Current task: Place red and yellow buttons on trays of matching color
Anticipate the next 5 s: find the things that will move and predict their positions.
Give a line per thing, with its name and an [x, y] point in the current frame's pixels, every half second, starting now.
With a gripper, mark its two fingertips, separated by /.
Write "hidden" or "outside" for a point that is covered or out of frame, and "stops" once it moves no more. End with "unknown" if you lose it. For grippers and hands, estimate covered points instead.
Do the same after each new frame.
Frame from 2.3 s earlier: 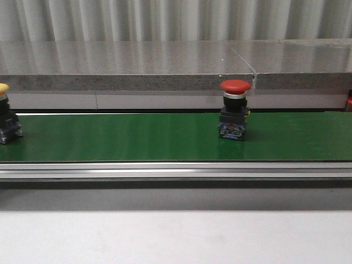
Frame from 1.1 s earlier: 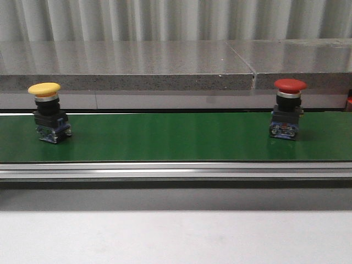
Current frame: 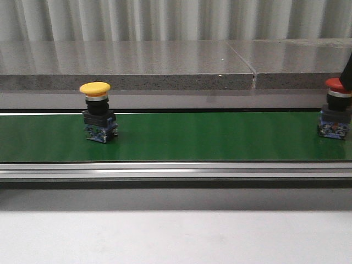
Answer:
red mushroom push button: [337, 108] [349, 108] hidden hidden hidden hidden hidden hidden hidden hidden hidden
yellow mushroom push button: [98, 112] [118, 112] [139, 112] [159, 112] [182, 112] [205, 111] [227, 111] [246, 111] [268, 111] [290, 111] [312, 110]
black robot gripper: [345, 89]/[351, 88] [335, 100]/[351, 99] outside outside outside outside outside outside outside outside outside

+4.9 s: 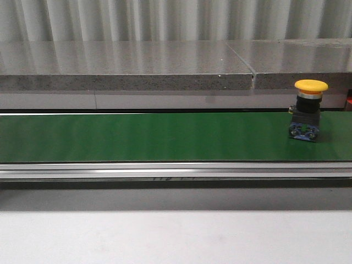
yellow mushroom push button: [307, 111] [331, 110] [350, 111] hidden hidden hidden hidden hidden hidden hidden hidden
black robot gripper: outside [350, 89]/[351, 88] [331, 113]/[351, 109] outside outside outside outside outside outside outside outside

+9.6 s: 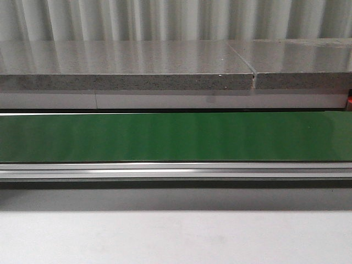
red mushroom push button: hidden hidden hidden hidden hidden hidden [0, 134] [2, 122] [13, 114] [32, 114] [53, 114]

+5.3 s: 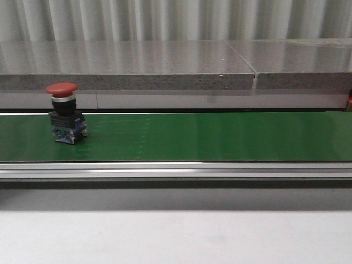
red mushroom push button: [66, 113] [87, 113] [107, 113] [128, 113] [149, 113] [170, 113] [191, 113] [212, 112] [234, 112] [257, 112] [279, 112]
yellow mushroom push button: hidden hidden hidden hidden hidden hidden [1, 129] [5, 116] [22, 115] [43, 114] [65, 114]

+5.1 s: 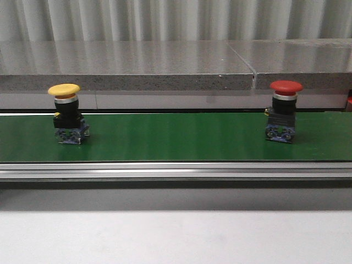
red mushroom push button: [283, 112] [305, 112] [327, 111] hidden hidden hidden hidden hidden hidden hidden hidden
yellow mushroom push button: [69, 114] [90, 113] [111, 113] [134, 113] [157, 113] [179, 113] [200, 113] [221, 112] [243, 112] [265, 112] [289, 112]
black robot gripper: outside [312, 111]/[351, 106] [303, 114]/[343, 109] outside outside outside outside outside outside outside outside

